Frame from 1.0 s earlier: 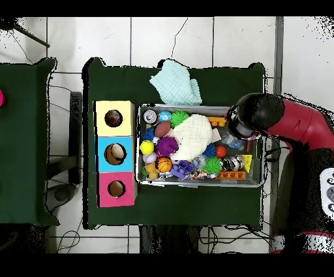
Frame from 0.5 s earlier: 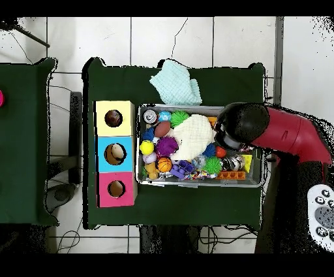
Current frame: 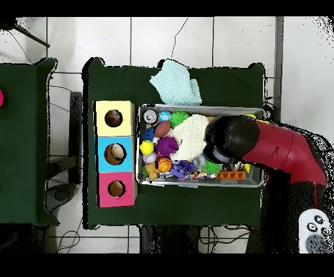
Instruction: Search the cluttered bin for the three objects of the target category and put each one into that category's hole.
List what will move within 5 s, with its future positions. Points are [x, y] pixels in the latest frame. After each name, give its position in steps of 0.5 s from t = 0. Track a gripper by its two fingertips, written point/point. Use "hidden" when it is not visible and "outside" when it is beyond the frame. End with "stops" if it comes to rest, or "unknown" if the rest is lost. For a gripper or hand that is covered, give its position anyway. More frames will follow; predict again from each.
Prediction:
gripper: [222, 144]/[222, 144] [207, 150]/[207, 150] [187, 152]/[187, 152] [173, 153]/[173, 153] [170, 149]/[170, 149] [162, 153]/[162, 153] [159, 155]/[159, 155] [150, 156]/[150, 156] [145, 152]/[145, 152] [174, 144]/[174, 144] [199, 143]/[199, 143]

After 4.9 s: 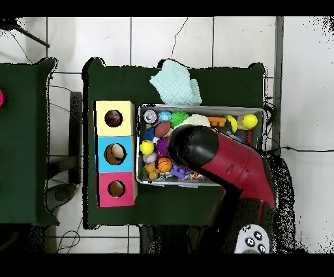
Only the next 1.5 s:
gripper: [199, 142]/[199, 142] [188, 142]/[188, 142] [170, 126]/[170, 126] [163, 107]/[163, 107]

